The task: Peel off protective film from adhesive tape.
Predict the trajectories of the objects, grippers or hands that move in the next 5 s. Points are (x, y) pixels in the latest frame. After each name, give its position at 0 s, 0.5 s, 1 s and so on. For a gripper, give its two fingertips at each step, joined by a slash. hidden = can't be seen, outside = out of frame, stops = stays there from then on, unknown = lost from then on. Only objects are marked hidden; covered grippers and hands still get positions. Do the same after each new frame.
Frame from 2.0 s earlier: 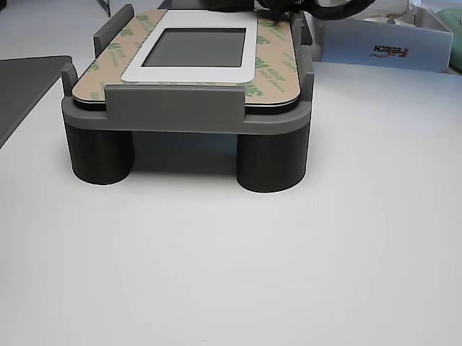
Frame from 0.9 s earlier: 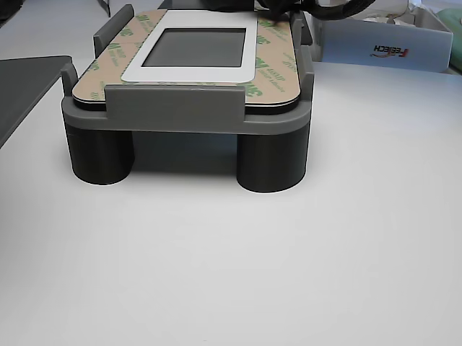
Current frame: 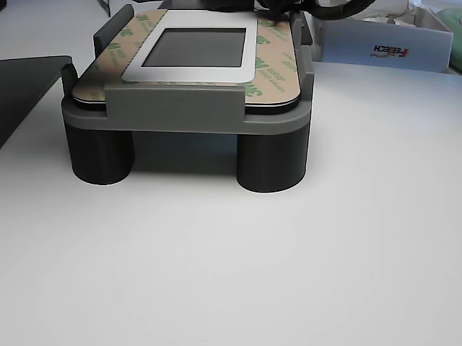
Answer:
left gripper: outside outside outside (182, 7)/(166, 8) (184, 10)/(168, 10) (186, 12)/(169, 13) (185, 14)/(169, 15) stops

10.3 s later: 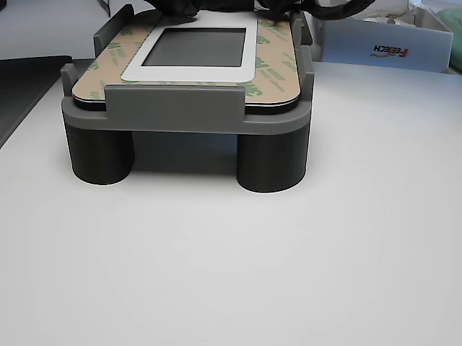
left gripper: (190, 16)/(173, 16) (185, 15)/(169, 15) (181, 14)/(164, 14) (177, 13)/(161, 13) (178, 8)/(162, 9) (178, 10)/(162, 10) (178, 11)/(162, 12) (177, 13)/(162, 13) (176, 14)/(160, 15) (174, 14)/(158, 14) (171, 13)/(155, 14)

